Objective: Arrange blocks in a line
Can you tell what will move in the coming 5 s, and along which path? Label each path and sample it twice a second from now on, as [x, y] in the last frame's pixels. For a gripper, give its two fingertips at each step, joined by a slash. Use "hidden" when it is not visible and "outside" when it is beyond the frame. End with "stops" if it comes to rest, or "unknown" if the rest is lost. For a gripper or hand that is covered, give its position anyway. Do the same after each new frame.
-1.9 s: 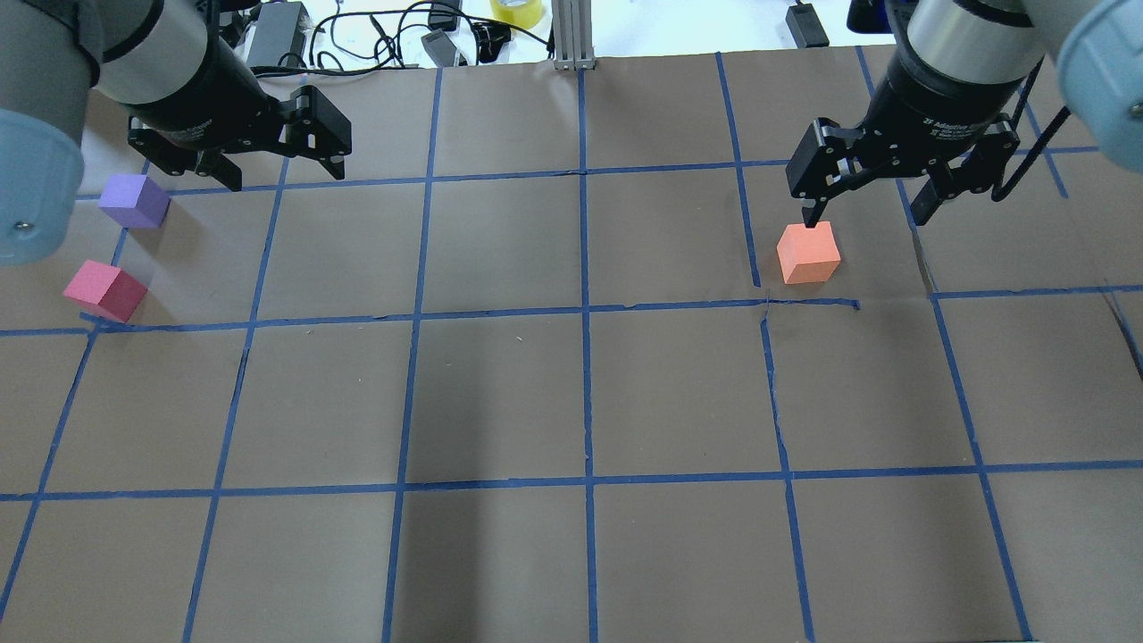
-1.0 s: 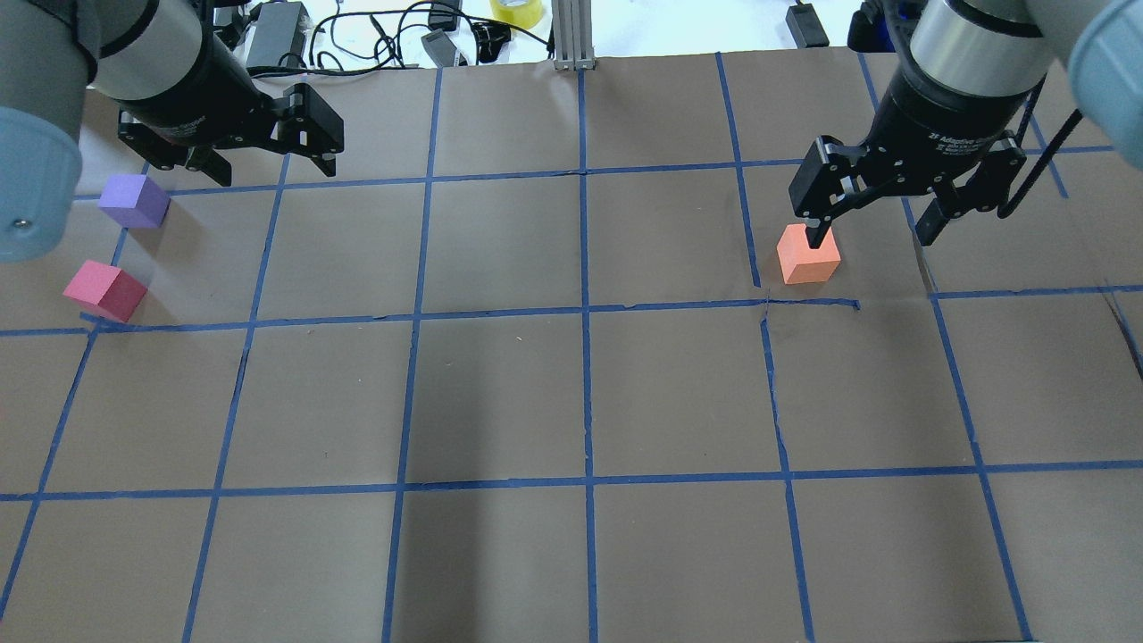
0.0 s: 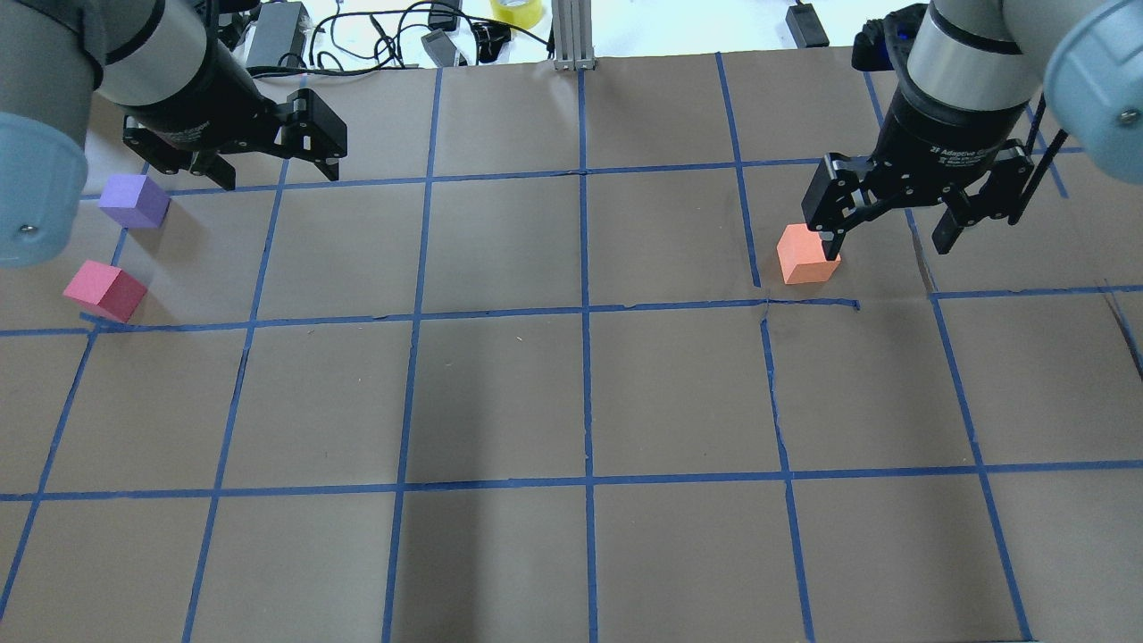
orange block: [807, 254] [807, 254] [807, 254] [807, 254] [807, 254] [807, 254] [807, 254] [807, 254] [784, 235] [756, 213] [644, 217]
robot's right gripper: [832, 252]/[933, 246] [825, 230]/[923, 224] [807, 211]/[890, 207] [792, 209]/[863, 204] [799, 221]/[862, 212] [784, 226]/[846, 218] [780, 241]/[839, 232] [780, 246]/[836, 236] [788, 241]/[823, 236] [736, 196]/[775, 193] [618, 204]/[657, 205]

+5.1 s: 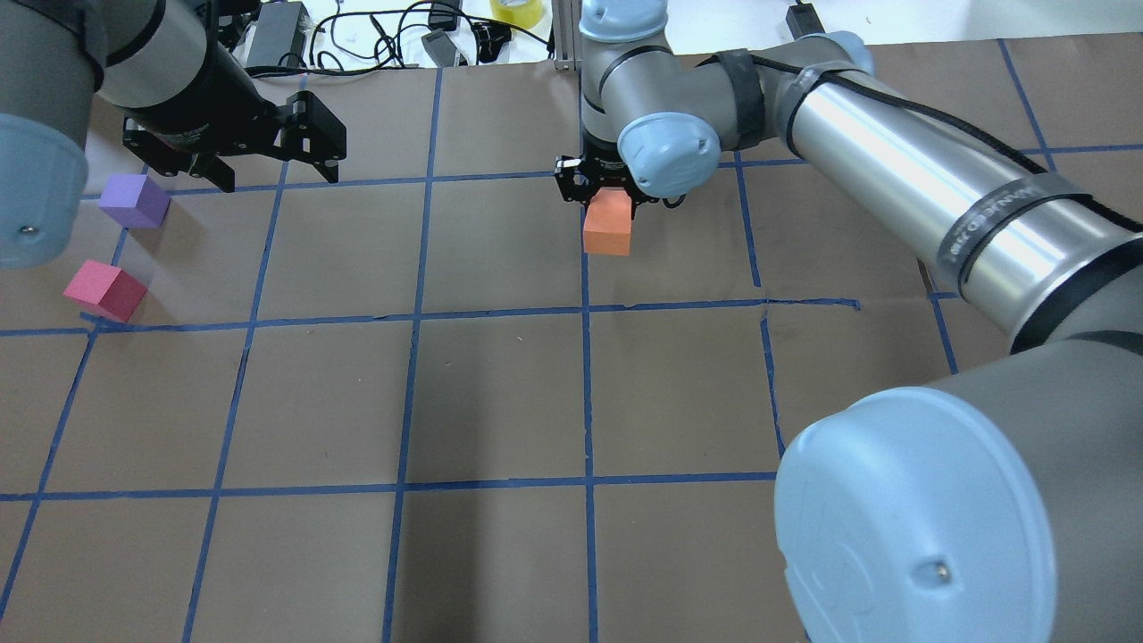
orange block: [607, 221] [541, 257] [522, 263] [508, 266] [507, 266] [507, 266] [507, 266] [507, 266] [507, 266] [507, 266] [499, 260]
robot's left gripper: [237, 184]/[331, 174] [237, 183]/[331, 173] [237, 183]/[331, 173] [236, 183]/[329, 173] [237, 189]/[329, 180] [265, 212]/[348, 205] [344, 213]/[414, 203] [442, 218]/[506, 210] [462, 232]/[522, 234] [473, 252]/[532, 253] [481, 261]/[538, 263]
robot's right gripper: [595, 211]/[633, 212] [530, 245]/[566, 248] [498, 252]/[534, 254] [483, 245]/[542, 250] [539, 205]/[605, 210] [680, 156]/[756, 157] [755, 195]/[839, 193] [766, 203]/[852, 198] [773, 201]/[862, 196] [780, 202]/[870, 196] [781, 202]/[872, 196]

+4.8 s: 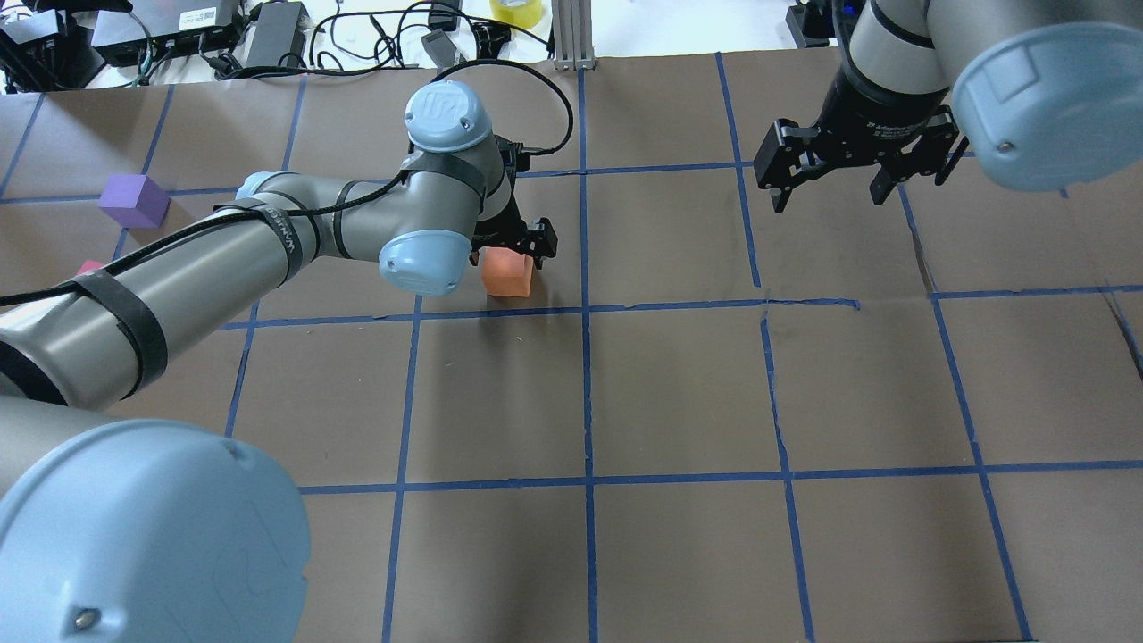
orange block: [507, 266] [483, 248] [460, 230] [404, 206] [303, 191] [226, 201] [161, 216] [132, 231] [129, 239] stops
robot's left gripper: [479, 260]/[538, 262] [491, 261]/[531, 263] [477, 233]/[510, 233] [378, 193]/[410, 190] [279, 180]/[311, 178] [186, 203]/[219, 201] [131, 214]/[164, 211] [120, 228]/[151, 225] [116, 235]/[147, 233] stops
robot's right gripper: [781, 203]/[871, 197] [782, 201]/[873, 195] [791, 200]/[884, 192] [793, 199]/[886, 192] [793, 198]/[885, 191] [786, 199]/[877, 191] [782, 202]/[872, 194] [776, 204]/[864, 196] [776, 203]/[864, 196] [794, 195]/[892, 188] [805, 199]/[908, 193]

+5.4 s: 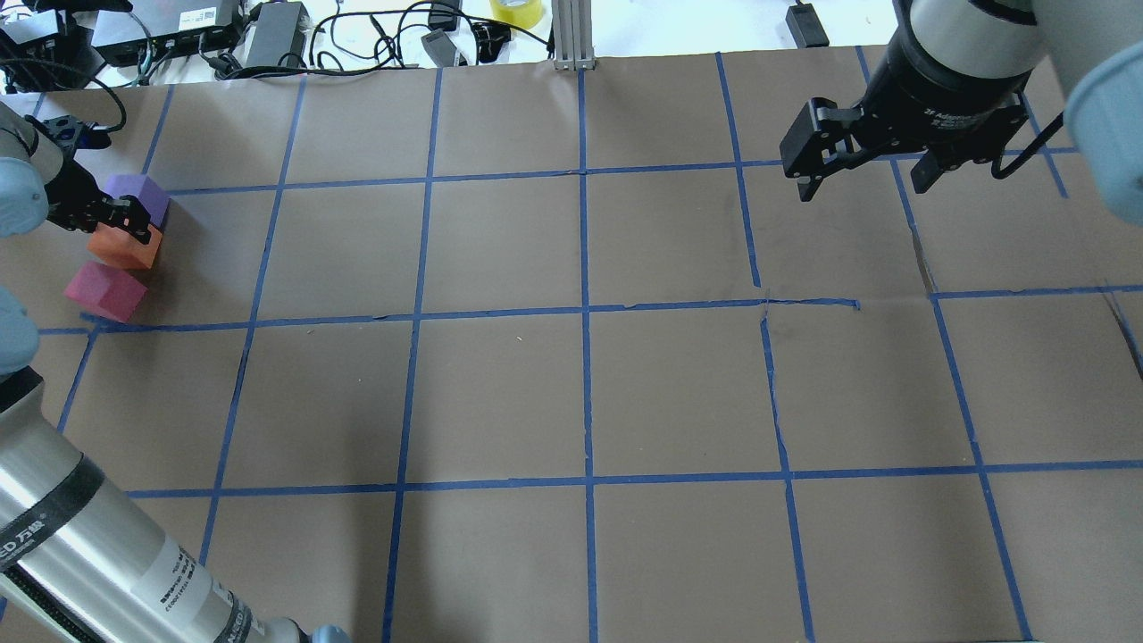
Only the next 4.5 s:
robot's left gripper: [114, 237]/[145, 237] [111, 234]/[141, 234] [106, 238]/[137, 239] [77, 228]/[132, 230] [18, 206]/[82, 207] outside outside [35, 169]/[131, 160] [174, 173]/[273, 152] [230, 183]/[327, 162]
robot's right gripper: [807, 190]/[911, 184] [809, 198]/[912, 191] [809, 202]/[912, 195] [809, 199]/[913, 192] [809, 200]/[913, 194] [806, 206]/[910, 200] [810, 229]/[914, 222] stops

